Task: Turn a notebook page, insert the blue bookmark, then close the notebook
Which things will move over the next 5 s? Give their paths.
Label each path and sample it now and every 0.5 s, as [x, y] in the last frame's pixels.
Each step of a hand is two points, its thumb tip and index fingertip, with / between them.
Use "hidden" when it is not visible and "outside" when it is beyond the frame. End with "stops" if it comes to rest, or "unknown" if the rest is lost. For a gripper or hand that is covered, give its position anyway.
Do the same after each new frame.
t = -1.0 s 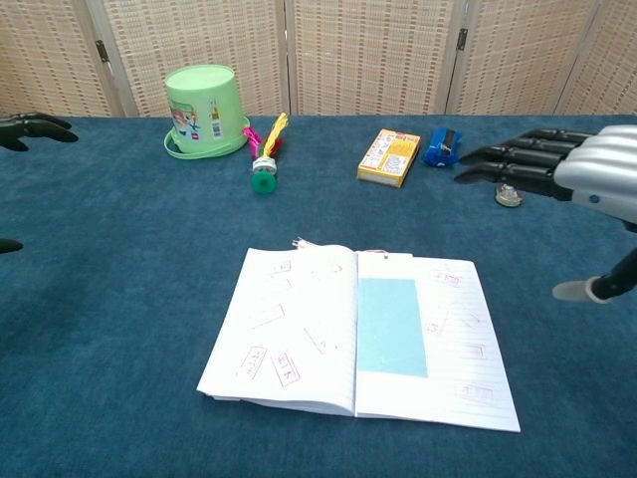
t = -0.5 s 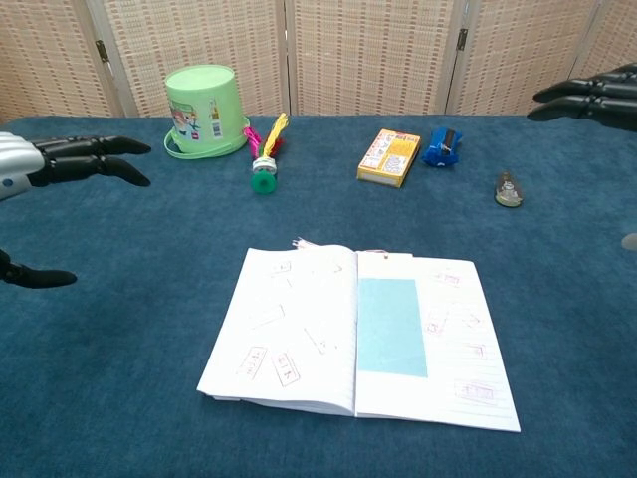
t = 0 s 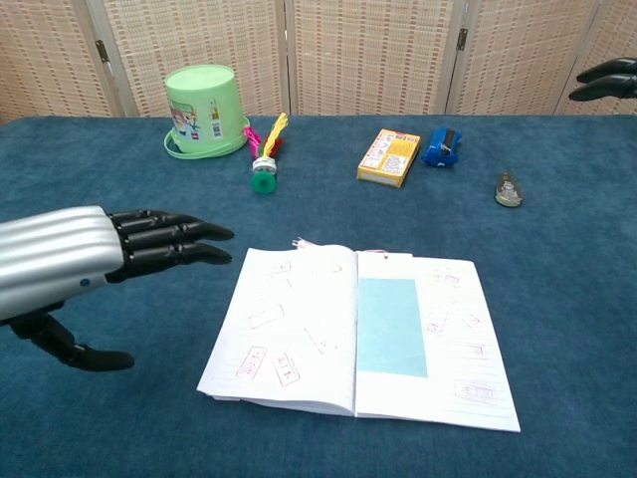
white and yellow notebook: [358, 335] [358, 335] [358, 335] [363, 333] [376, 325] [387, 318] [362, 318] [302, 315] [305, 313] [327, 321] [345, 337]
blue bookmark with pink tassel: [390, 328] [390, 328] [390, 328] [394, 326] [404, 320] [412, 314] [382, 317] [316, 320] [314, 325] stops
left robot hand: [133, 361]/[231, 259] [189, 397]/[288, 305] [205, 399]/[296, 311] [226, 392]/[310, 307] [253, 372]/[317, 303] [273, 341]/[307, 305] [251, 311]/[270, 296] [184, 281]/[197, 283] [199, 292]/[218, 292] [239, 314]/[286, 276] [233, 296]/[301, 200]
right robot hand: [635, 221]/[569, 97] [635, 217]/[578, 93] [635, 211]/[589, 87] [635, 209]/[596, 85] [635, 204]/[603, 80] [635, 199]/[610, 74] [635, 197]/[605, 72] [635, 198]/[586, 74] [635, 194]/[594, 70] [635, 185]/[613, 60] [635, 176]/[627, 51]

